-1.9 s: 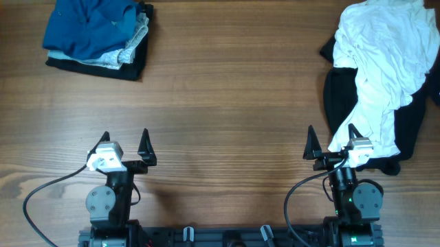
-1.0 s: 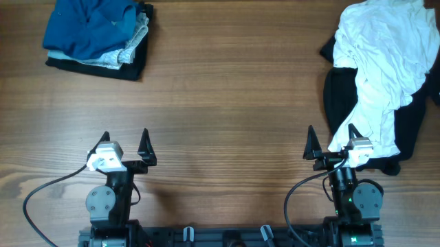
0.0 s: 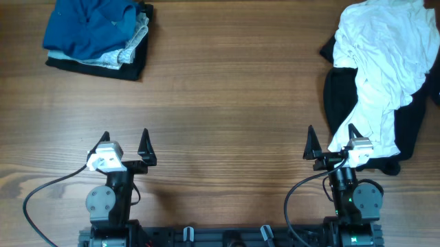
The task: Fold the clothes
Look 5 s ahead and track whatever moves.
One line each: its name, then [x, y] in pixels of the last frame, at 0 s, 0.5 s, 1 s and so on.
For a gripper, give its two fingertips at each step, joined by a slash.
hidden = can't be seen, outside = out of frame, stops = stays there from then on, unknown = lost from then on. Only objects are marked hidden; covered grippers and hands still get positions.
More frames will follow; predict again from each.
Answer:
white t-shirt with black lettering: [382, 67] [382, 67] [382, 67] [382, 67] [382, 67] [382, 67] [382, 64] [347, 74] [302, 87] [257, 100] [257, 100]
black garment: [378, 88] [378, 88] [378, 88] [378, 88] [378, 88] [378, 88] [378, 88] [376, 87] [373, 85] stops
robot's left gripper: [109, 132]/[144, 130] [109, 132]/[144, 130] [109, 127]/[145, 126] [109, 92]/[146, 86] [126, 96]/[158, 90] [133, 96]/[165, 91] [134, 91]/[164, 87] [104, 69]/[140, 64] [84, 92]/[118, 80] [151, 129]/[175, 126] [161, 120]/[176, 122]
robot's right gripper: [312, 127]/[348, 124] [311, 127]/[349, 124] [320, 116]/[363, 110] [299, 49]/[335, 43] [357, 87]/[382, 102] [362, 125]/[381, 141] [366, 121]/[366, 121] [240, 55]/[240, 55] [180, 88]/[209, 78] [255, 57]/[287, 55] [256, 56]/[288, 53]

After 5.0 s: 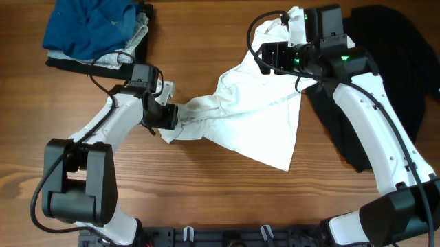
white t-shirt with black lettering: [257, 100] [254, 99] [217, 95] [189, 94] [178, 95] [177, 97] [184, 97] [179, 107] [165, 129] [165, 140] [169, 141]
robot's left gripper: [161, 120]/[176, 122] [164, 106]/[164, 106] [142, 41]/[142, 41] [146, 53]/[146, 53] [113, 51]/[113, 51] [95, 66]/[95, 66] [105, 69]/[105, 69] [99, 63]/[99, 63] [59, 50]/[59, 50] [91, 64]/[91, 64] [90, 56]/[90, 56]
robot's right gripper: [256, 56]/[288, 53] [260, 54]/[287, 51] [246, 76]/[269, 73] [173, 85]/[192, 78] [228, 62]/[228, 62] [249, 41]/[267, 39] [234, 77]/[250, 75] [265, 41]/[265, 41] [375, 41]/[376, 41] [298, 85]/[307, 87] [239, 172]/[255, 165]

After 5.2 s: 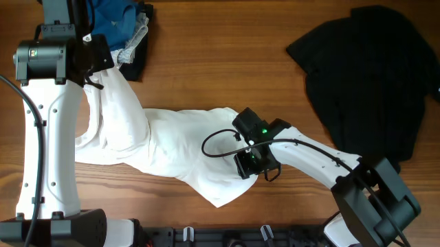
white t-shirt with black lettering: [169, 141] [187, 108] [208, 91] [226, 86] [237, 89] [247, 81] [258, 86] [258, 86] [258, 86] [258, 85] [277, 84]
robot's left gripper: [90, 56]/[90, 56] [79, 50]/[79, 50] [40, 50]/[40, 50] [67, 58]/[68, 58] [112, 16]/[112, 16] [102, 25]/[139, 18] [151, 100]/[184, 99] [163, 113]/[190, 115] [176, 116]/[192, 119] [179, 117]/[179, 117] [68, 14]/[68, 14]
robot's right gripper: [242, 173]/[259, 168] [310, 80]/[310, 80] [395, 50]/[395, 50] [396, 52]/[397, 52] [383, 54]/[384, 54] [380, 52]/[380, 52] [380, 52]/[380, 52] [380, 52]/[380, 52] [381, 52]/[381, 52] [380, 53]/[381, 53] [392, 40]/[392, 41]

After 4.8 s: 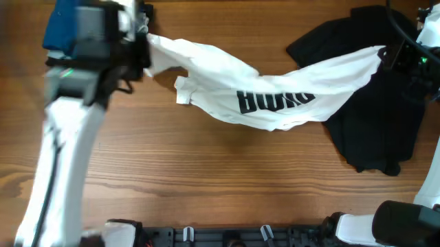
white t-shirt with black lettering: [268, 88] [291, 78] [307, 86] [307, 86] [307, 86] [307, 86] [307, 86] [307, 86] [305, 85] [213, 66] [249, 81]
robot's left gripper: [138, 42]/[138, 42] outside [163, 65]/[186, 67] [213, 98]/[234, 102] [206, 104]/[230, 109] [221, 111]/[238, 115] [225, 115]/[231, 116] [224, 109]/[233, 111] [211, 101]/[211, 101] [76, 9]/[77, 9] outside
robot's right gripper: [381, 52]/[381, 52] [428, 26]/[428, 26] [420, 30]/[420, 30] [421, 28]/[421, 28] [421, 28]/[421, 28] [421, 28]/[421, 28] [421, 28]/[421, 28] [420, 28]/[421, 28] [419, 28]/[420, 28] [428, 28]/[428, 28] outside

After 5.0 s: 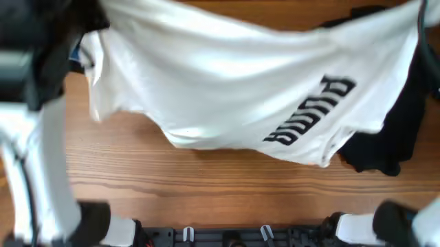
white t-shirt with black lettering: [249, 81] [243, 54] [240, 50] [242, 81] [245, 112] [241, 111] [240, 111] [237, 112] [232, 109] [226, 102] [224, 96]
robot's left gripper: outside outside [111, 56]/[111, 56] [105, 114]/[105, 114] [113, 150]/[113, 150] [125, 148]/[125, 148] [115, 146]/[145, 129] [123, 109]/[152, 105] [142, 110]/[147, 110] [117, 67]/[117, 67] [118, 80]/[118, 80]
robot's right gripper: outside outside [370, 17]/[370, 17] [365, 107]/[365, 108] [346, 136]/[347, 137] [320, 103]/[321, 103] [311, 87]/[331, 91] [312, 77]/[336, 81] [312, 77]/[336, 81] [312, 76]/[336, 80] [274, 31]/[294, 30]

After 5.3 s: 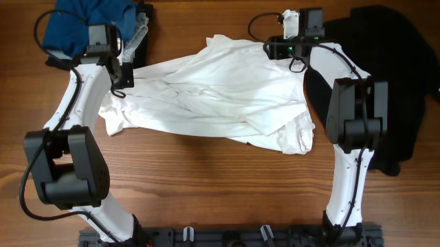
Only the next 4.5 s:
white t-shirt with black lettering: [224, 96] [222, 96] [221, 96] [220, 101] [218, 107] [216, 110] [219, 100] [220, 97] [219, 104] [218, 111]
robot's right gripper: [265, 47]/[282, 44] [276, 39]/[276, 39] [233, 42]/[251, 34] [251, 40]/[251, 40] [252, 105]/[263, 103] [238, 74]/[255, 70] [242, 66]/[242, 66] outside [274, 63]/[274, 63] [260, 88]/[280, 87]

